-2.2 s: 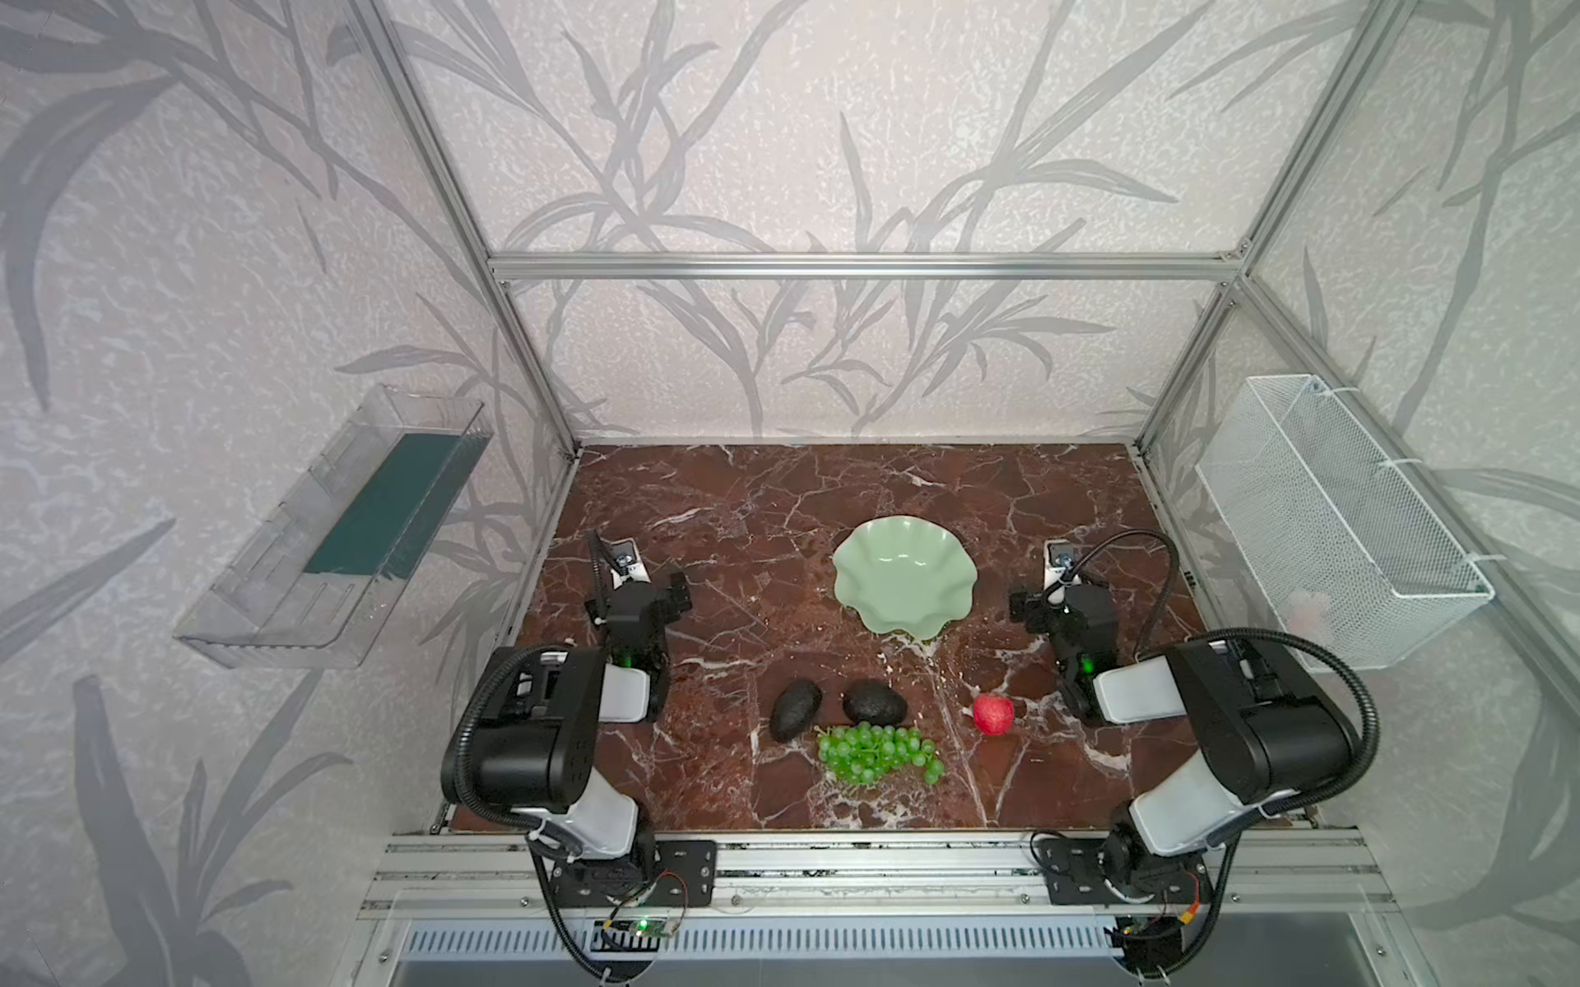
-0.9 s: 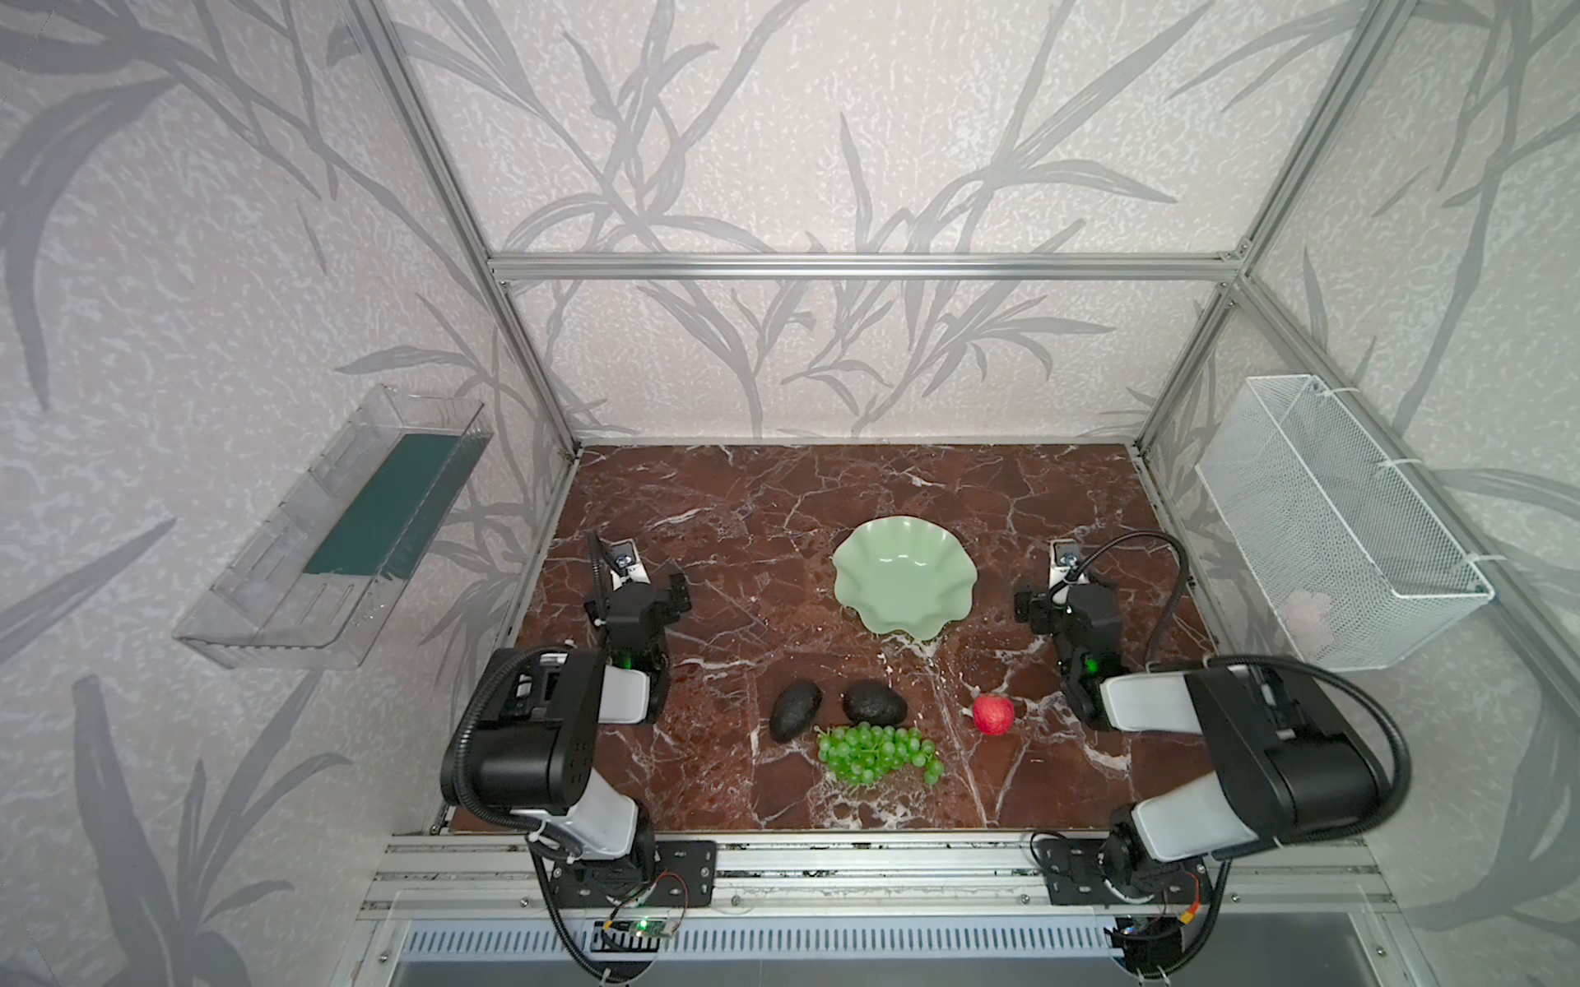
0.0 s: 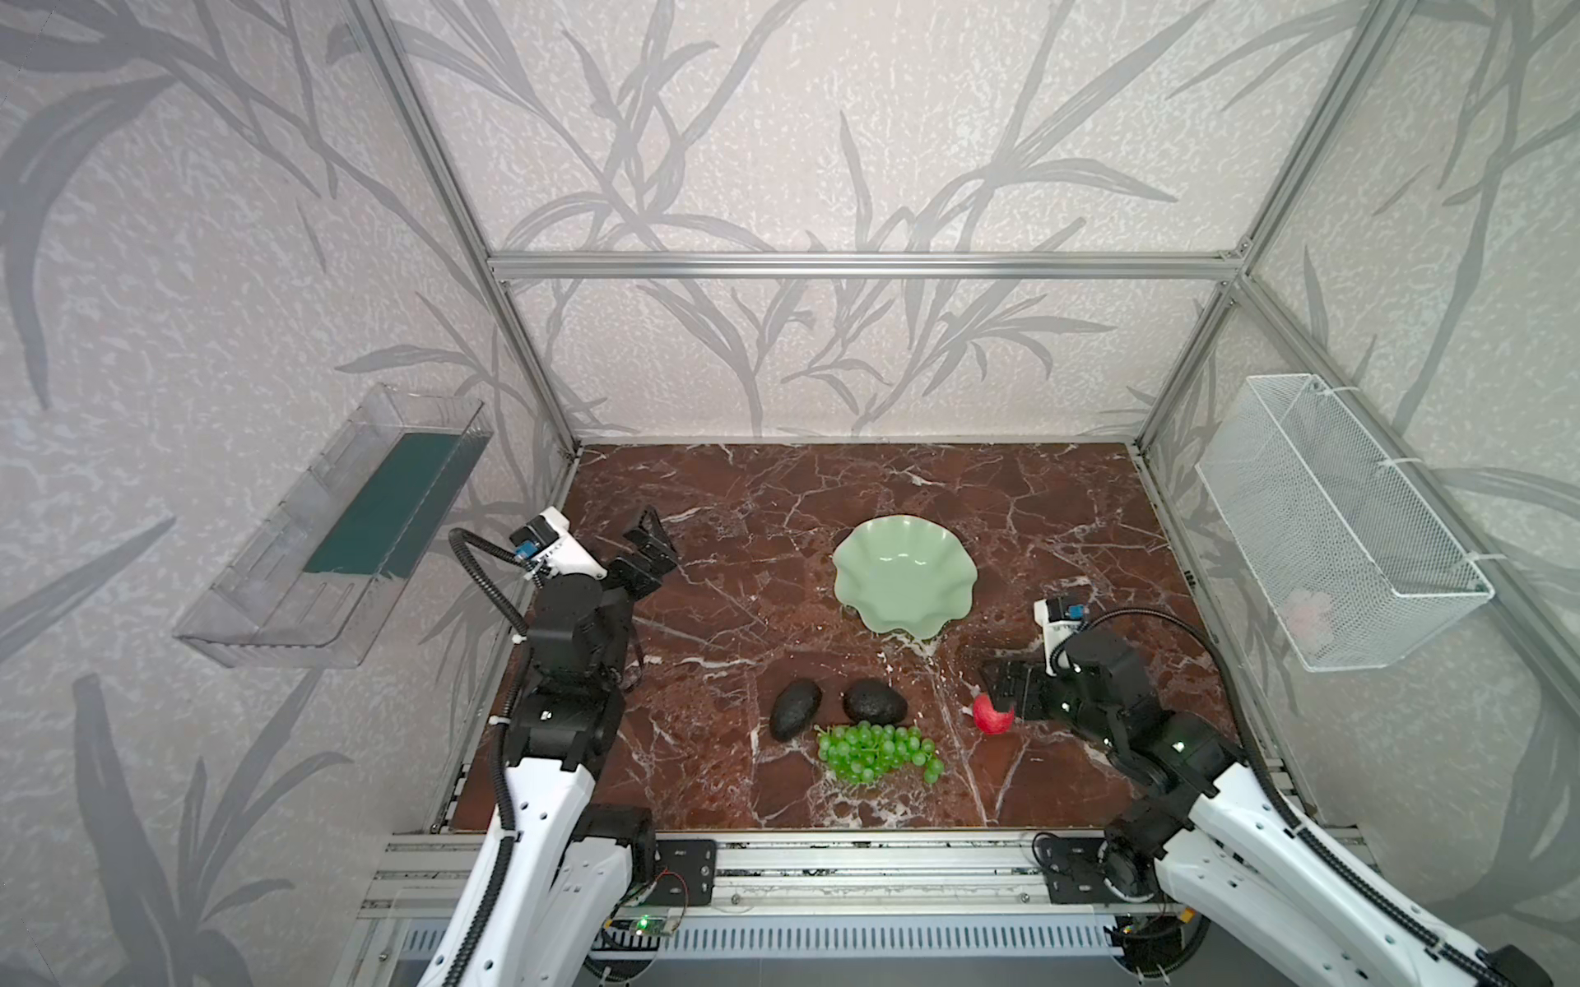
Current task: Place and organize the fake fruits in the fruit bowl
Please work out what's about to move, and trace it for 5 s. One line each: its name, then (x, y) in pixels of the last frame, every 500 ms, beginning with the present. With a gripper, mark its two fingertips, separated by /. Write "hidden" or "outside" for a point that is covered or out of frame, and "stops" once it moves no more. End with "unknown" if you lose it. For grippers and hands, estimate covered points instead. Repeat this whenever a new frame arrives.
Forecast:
red round fruit: (992, 713) hidden hidden hidden hidden hidden hidden (886, 570) stops
dark avocado: (795, 708) (795, 708) (795, 708) (795, 708) (795, 708) (795, 708) (795, 708) (795, 708) (795, 708) (796, 700) (817, 658)
left gripper: (627, 533)/(649, 508) (631, 547)/(654, 526) (630, 555)/(651, 538) (628, 558)/(647, 543) (640, 564)/(662, 553) (657, 573)/(682, 565) (716, 597)/(738, 605) (759, 642)/(777, 664) (790, 670)/(797, 721) (803, 678)/(795, 729) (821, 633)/(814, 691)
right gripper: (987, 696)/(992, 659) (982, 719)/(991, 680) (975, 724)/(988, 684) (980, 729)/(991, 690) (936, 669)/(947, 631) (879, 592)/(891, 555) (876, 592)/(889, 555) (885, 582)/(887, 547) (925, 612)/(912, 568) (942, 636)/(930, 589) (956, 649)/(946, 601)

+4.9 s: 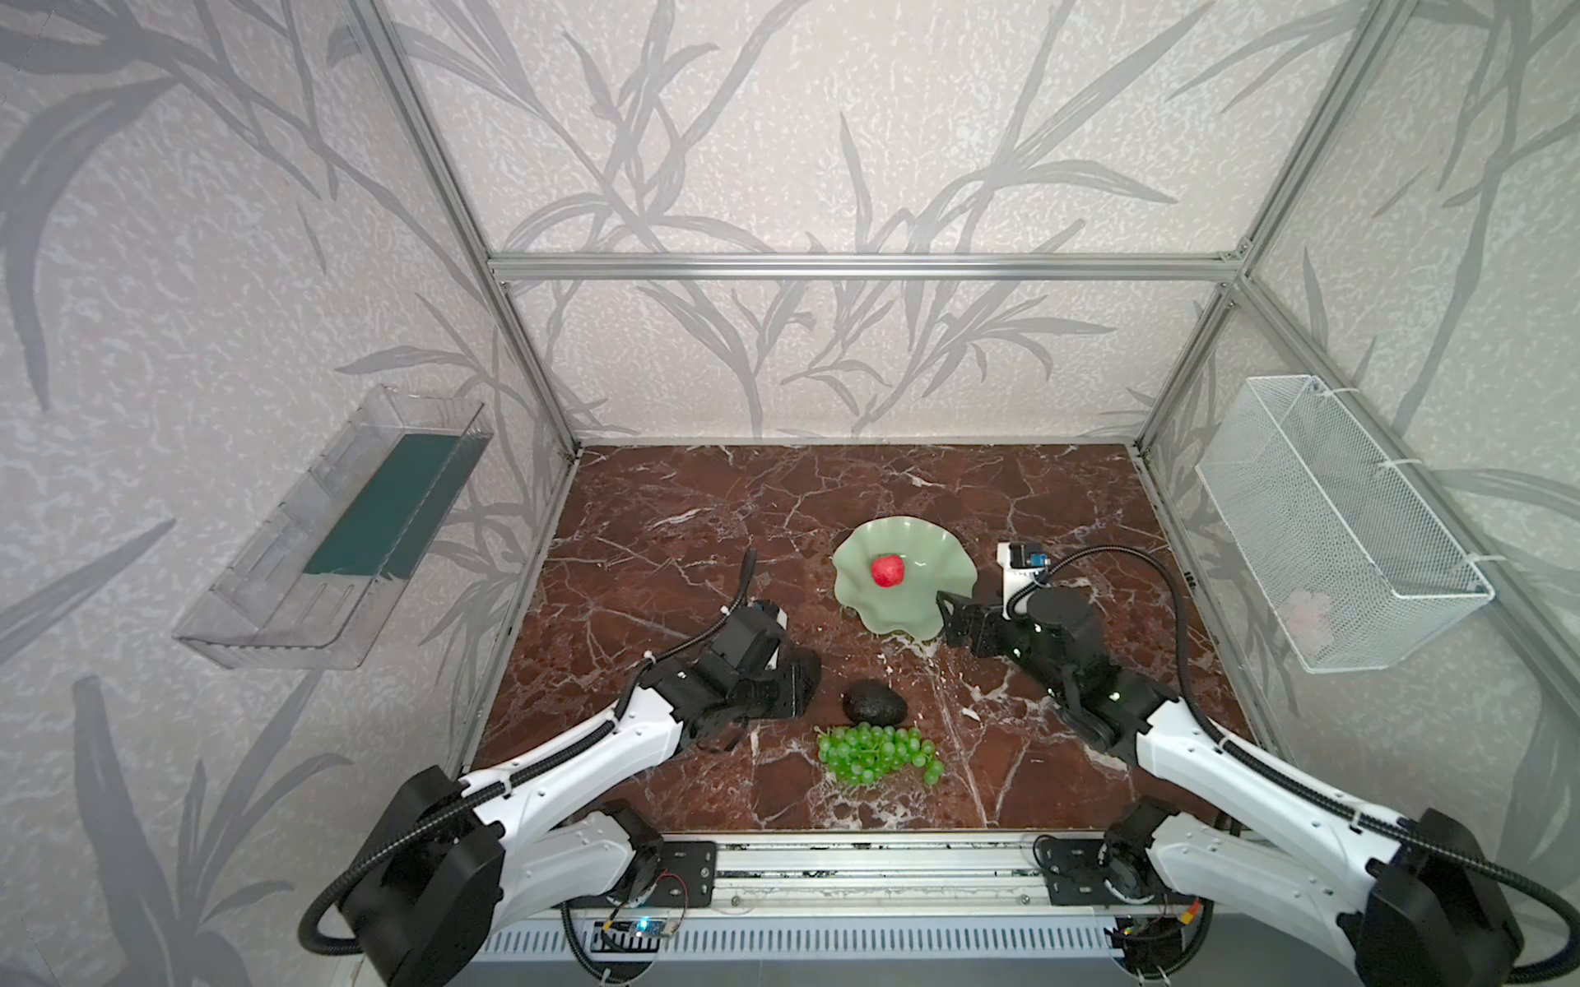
dark avocado: (800, 679) (884, 575) (919, 583) (926, 591) (918, 588) (916, 587) (916, 587) (916, 587) hidden hidden hidden
dark avocado: (874, 703) (874, 703) (874, 703) (874, 703) (874, 703) (874, 703) (876, 703) (889, 669) (895, 609) (879, 595) (879, 594)
left gripper: (805, 654)/(797, 713) (886, 553)/(881, 605) (927, 561)/(914, 609) (938, 563)/(919, 613) (877, 529)/(877, 573) (743, 568)/(760, 565) (699, 589)/(718, 573) (703, 591)/(721, 576) (698, 591)/(718, 576) stops
right gripper: (948, 642)/(938, 595) (987, 676)/(978, 624) (998, 688)/(988, 637) (1000, 689)/(988, 637) (949, 708)/(928, 666) (890, 727)/(882, 685) (871, 729)/(869, 686) (887, 697)/(888, 653) (894, 640)/(901, 595) (871, 616)/(886, 577) (874, 626)/(884, 587)

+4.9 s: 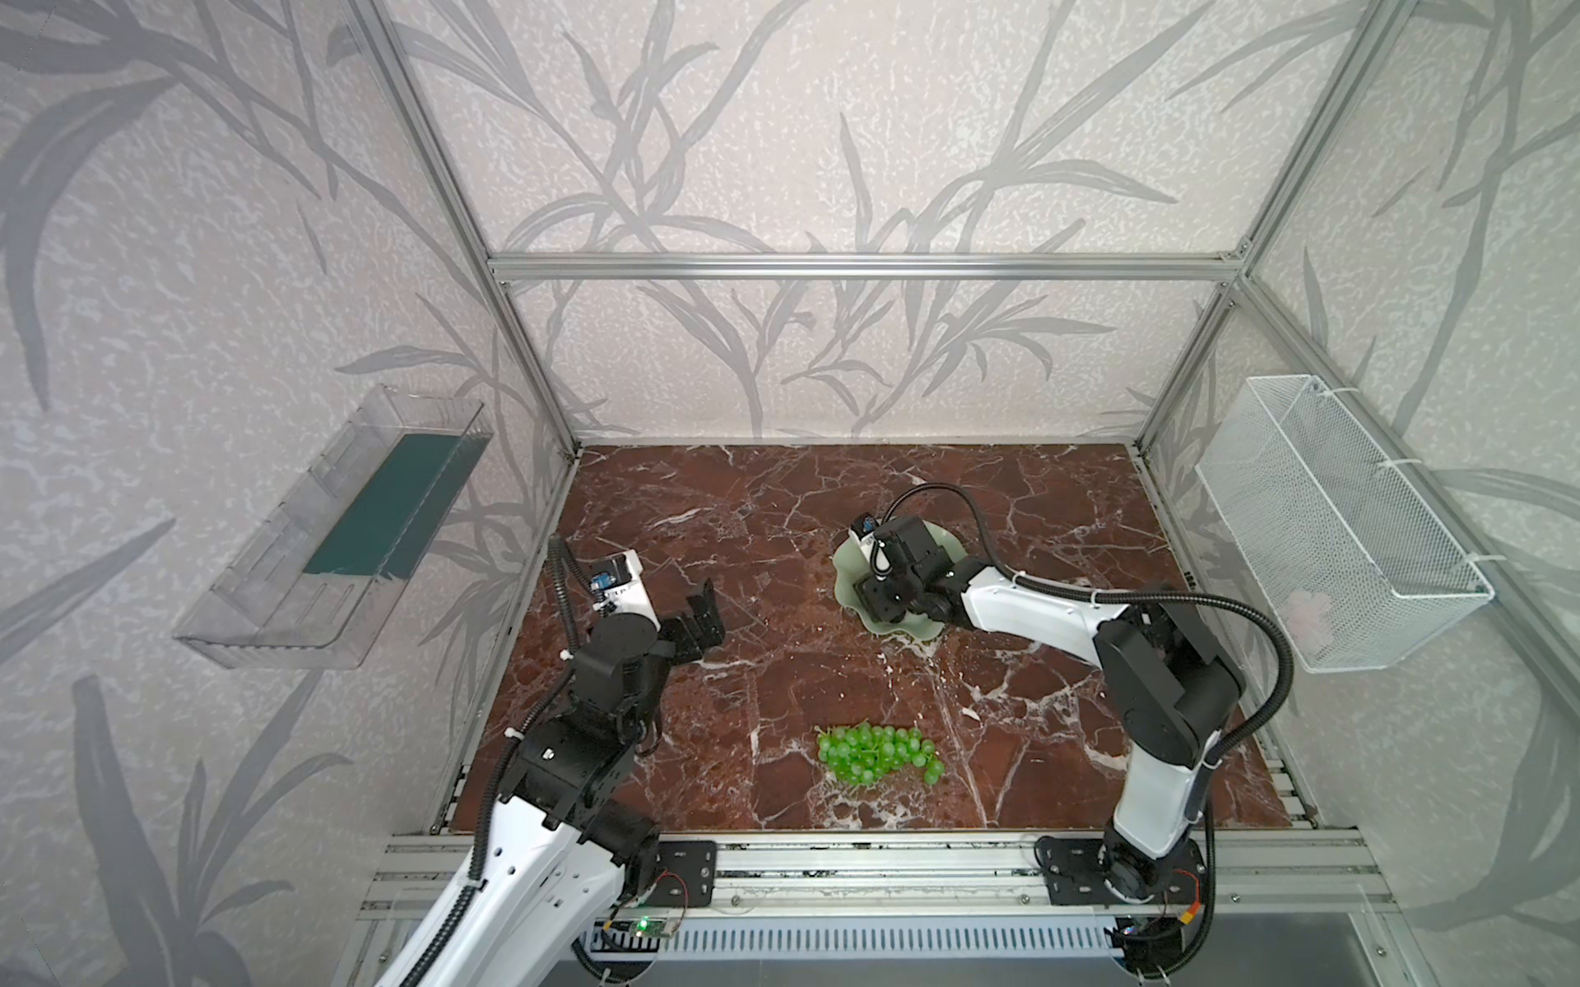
green grape bunch: (876, 753) (876, 753) (876, 753) (871, 752) (863, 748) (854, 722) (897, 613) (924, 561) stops
left gripper: (689, 595)/(711, 577) (686, 595)/(708, 577) (686, 595)/(708, 579) (686, 595)/(708, 580) (686, 595)/(708, 580) (686, 597)/(707, 580) (684, 597)/(706, 580) (681, 597)/(703, 577) (681, 597)/(700, 577) (677, 597)/(694, 577) (607, 625)/(701, 600)
right gripper: (869, 614)/(886, 575) (894, 671)/(876, 637) (890, 766)/(878, 716) (881, 795)/(876, 742) (877, 780)/(876, 739) (870, 754)/(870, 714) (911, 643)/(905, 603) (927, 584)/(920, 548) (925, 573)/(917, 540) (930, 561)/(911, 524) (998, 597)/(1070, 583)

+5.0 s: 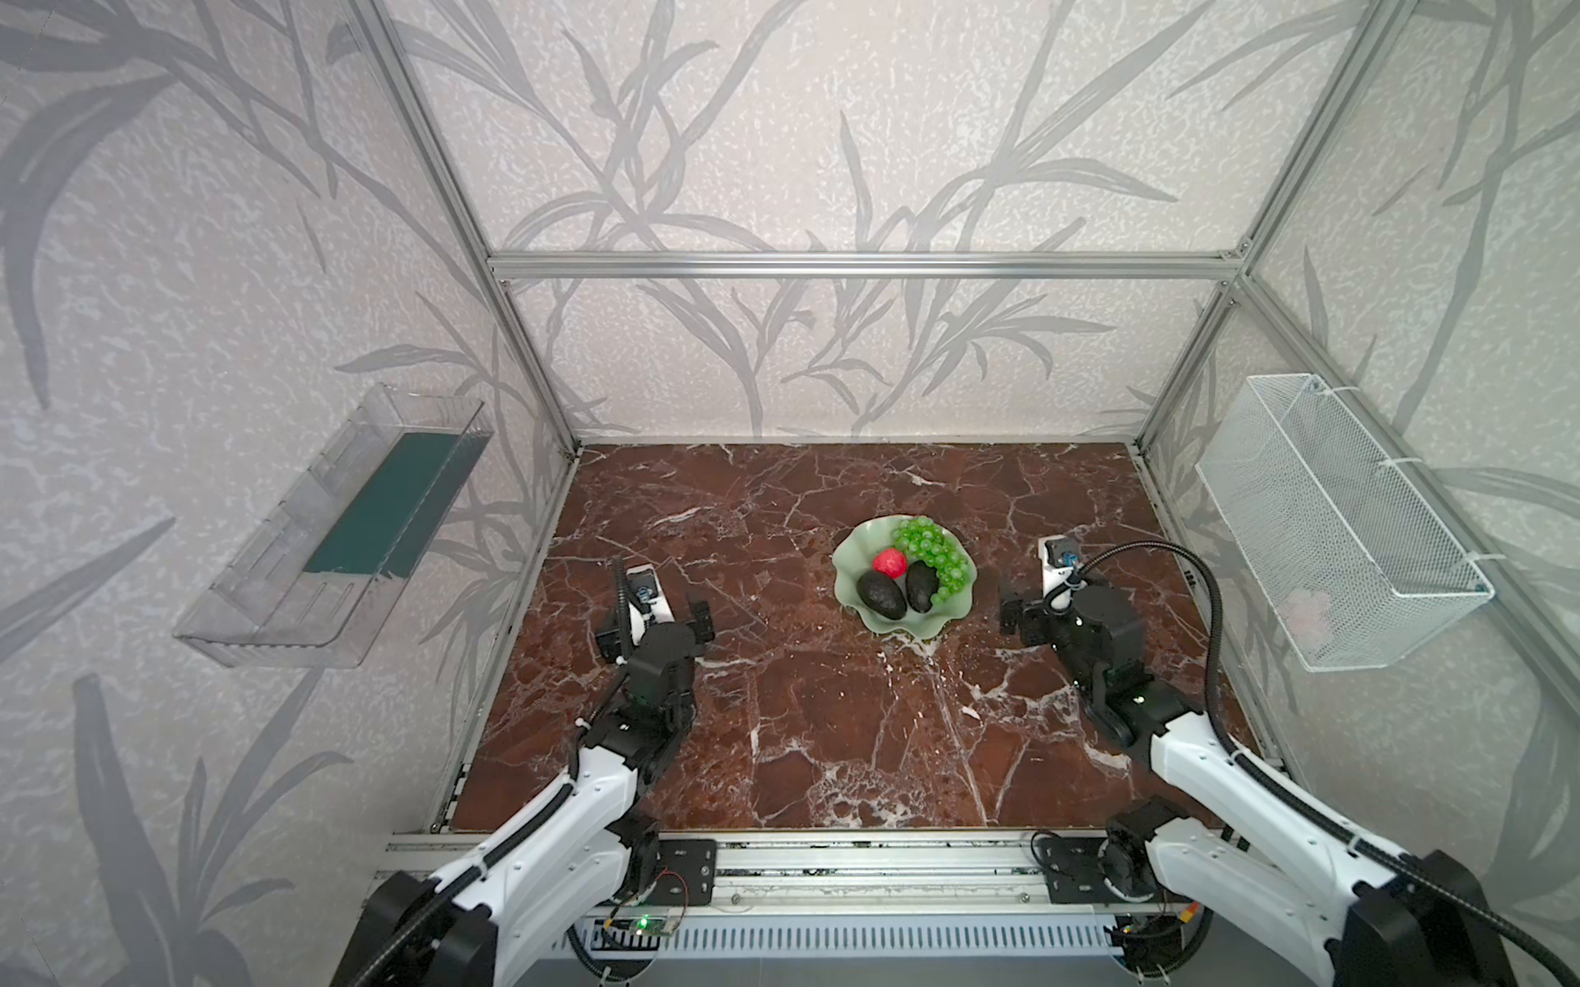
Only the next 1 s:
left gripper: (602, 627)/(701, 602) (595, 619)/(681, 595) (595, 597)/(681, 572)

